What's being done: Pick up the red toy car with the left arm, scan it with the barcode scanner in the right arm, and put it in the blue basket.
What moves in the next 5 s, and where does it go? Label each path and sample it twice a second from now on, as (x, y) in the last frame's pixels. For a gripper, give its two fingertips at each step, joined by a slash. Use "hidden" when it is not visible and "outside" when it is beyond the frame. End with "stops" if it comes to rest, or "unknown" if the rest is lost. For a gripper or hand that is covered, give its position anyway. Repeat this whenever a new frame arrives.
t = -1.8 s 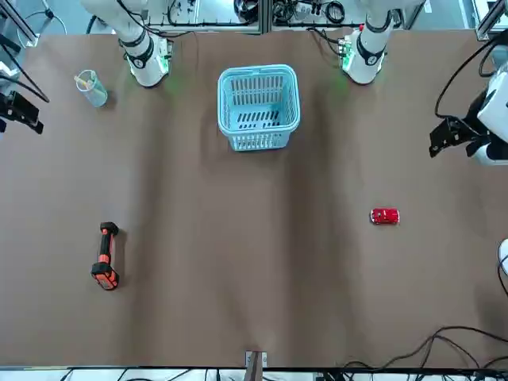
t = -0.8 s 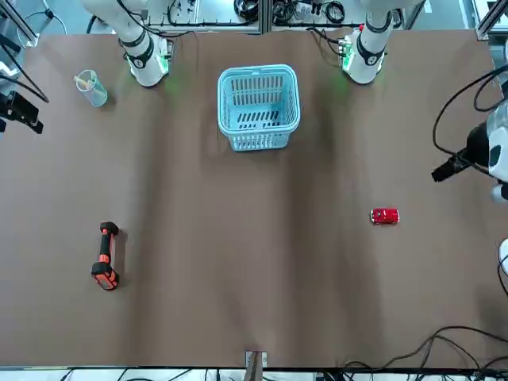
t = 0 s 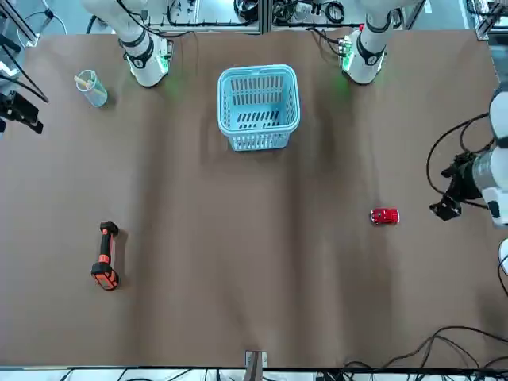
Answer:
red toy car: (385, 216) (385, 216) (385, 216) (385, 216) (385, 216) (385, 215) (382, 214) (378, 218) (381, 222) (375, 224) (352, 211)
black and orange barcode scanner: (106, 256) (106, 256) (106, 256) (106, 256) (106, 256) (106, 256) (106, 256) (107, 256) (108, 256) (109, 255) (125, 247)
left gripper: (40, 132)/(3, 131) (42, 133)/(5, 133) (54, 165)/(20, 164) (78, 203)/(39, 225) (96, 223)/(60, 252) (109, 237)/(80, 267) (110, 245)/(89, 270) (115, 248)/(98, 270) (113, 249)/(102, 265) (113, 248)/(105, 262) (128, 241)/(121, 253)
right gripper: (433, 210)/(444, 174) (416, 222)/(421, 188) (402, 225)/(404, 194) (393, 227)/(394, 198) (389, 227)/(391, 201) (385, 225)/(388, 203) (382, 222)/(386, 207) (379, 226)/(383, 211) (383, 230)/(386, 213) (378, 233)/(382, 215) (356, 221)/(359, 202)

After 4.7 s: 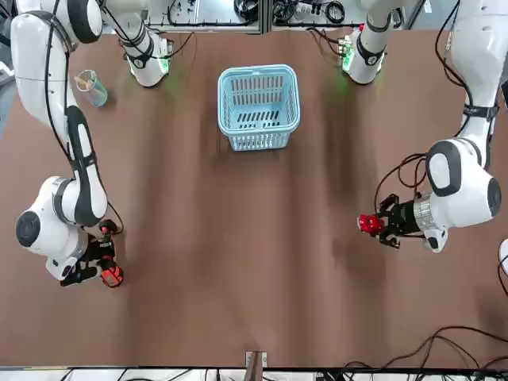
red toy car: (371, 225) (340, 202) (323, 172) (318, 172) (295, 171) stops
black and orange barcode scanner: (110, 255) (135, 241) (175, 211) (210, 178) (254, 145) (239, 151) (235, 152) (242, 153) (247, 152) (244, 151) (231, 155)
left gripper: (113, 248)/(106, 261) (138, 236)/(132, 247) (176, 209)/(171, 220) (210, 178)/(207, 190) (251, 147)/(253, 159) (235, 152)/(237, 164) (232, 154)/(233, 166) (239, 154)/(241, 166) (244, 153)/(246, 165) (241, 152)/(243, 164) (228, 156)/(229, 168)
right gripper: (375, 233)/(378, 215) (344, 212)/(347, 193) (327, 182)/(330, 163) (322, 182)/(325, 163) (299, 180)/(302, 161) stops

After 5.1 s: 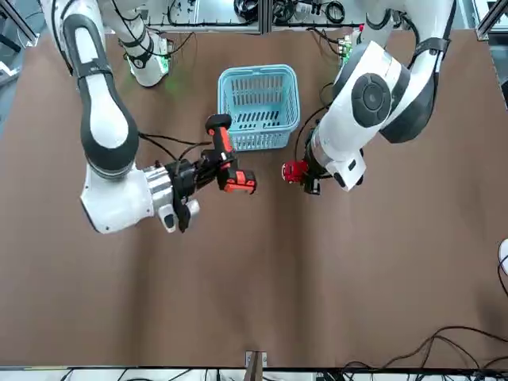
red toy car: (295, 171) (286, 160) (262, 129) (256, 118) (250, 107) (247, 101) (249, 103) stops
black and orange barcode scanner: (229, 156) (187, 174) (133, 193) (115, 215) (97, 236) (91, 254) (103, 259) (112, 260) stops
left gripper: (225, 157)/(226, 169) (186, 172)/(184, 184) (135, 184)/(132, 197) (118, 208)/(114, 219) (101, 232)/(96, 242) (97, 252)/(90, 260) (108, 256)/(101, 265) (117, 256)/(110, 265) (121, 256)/(113, 265) (122, 255)/(113, 267) (126, 254)/(109, 274)
right gripper: (299, 181)/(302, 162) (290, 169)/(292, 151) (262, 140)/(263, 121) (258, 127)/(254, 113) (253, 113)/(246, 105) (251, 107)/(241, 101) (253, 109)/(242, 103) (254, 110)/(244, 105) stops

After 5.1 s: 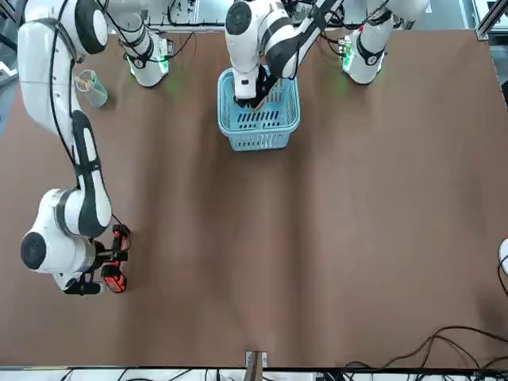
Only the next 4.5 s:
red toy car: (251, 103) (247, 109) (244, 115) (242, 119) stops
left gripper: (127, 254)/(108, 275) (105, 239)/(81, 254) (84, 225)/(54, 233) (65, 198)/(32, 202) (53, 154)/(17, 156) (40, 110)/(3, 110) (46, 115)/(10, 114) (52, 120)/(17, 119) (55, 123)/(20, 122) (54, 124)/(20, 123)
right gripper: (257, 108)/(241, 105) (257, 105)/(241, 104) (257, 102)/(241, 104) (278, 111)/(268, 113) (328, 138)/(338, 135) (379, 166)/(408, 157) (407, 157)/(438, 151) (434, 149)/(468, 145) (450, 140)/(486, 138) (448, 130)/(485, 131)

